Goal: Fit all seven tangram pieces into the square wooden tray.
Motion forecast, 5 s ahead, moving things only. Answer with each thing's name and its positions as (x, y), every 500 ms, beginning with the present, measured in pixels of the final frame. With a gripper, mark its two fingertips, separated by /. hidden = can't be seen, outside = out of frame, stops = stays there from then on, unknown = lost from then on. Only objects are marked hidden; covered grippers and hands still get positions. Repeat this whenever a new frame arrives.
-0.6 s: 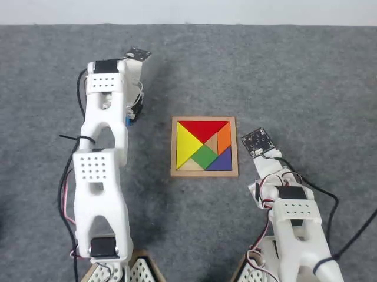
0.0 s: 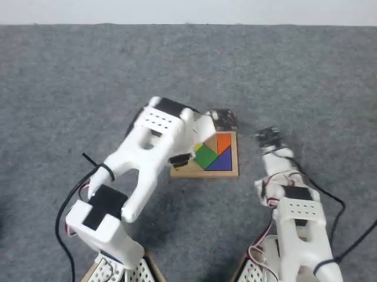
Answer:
left gripper: (180, 147)/(180, 158) (185, 150)/(184, 162) (190, 154)/(189, 165) (191, 152)/(191, 162) (192, 148)/(193, 157) (192, 140)/(196, 147) (191, 145)/(194, 152) (190, 150)/(192, 156) (172, 157)/(172, 160) (154, 164)/(152, 164) (136, 170)/(131, 169)
right gripper: (273, 166)/(268, 168) (278, 166)/(272, 168) (282, 167)/(276, 168) (281, 166)/(274, 167) (279, 165)/(272, 166) (279, 165)/(272, 166) (279, 165)/(272, 166) (279, 165)/(272, 166) (273, 168)/(266, 169) (267, 171)/(260, 172) (261, 173)/(254, 175)

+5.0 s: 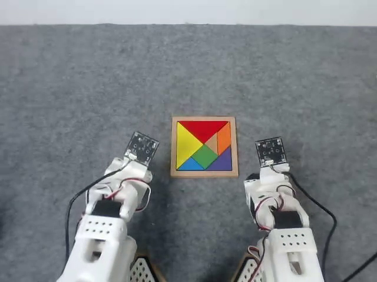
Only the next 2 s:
left gripper: (136, 170)/(131, 169) (133, 177)/(128, 175) (129, 183)/(124, 182) stops

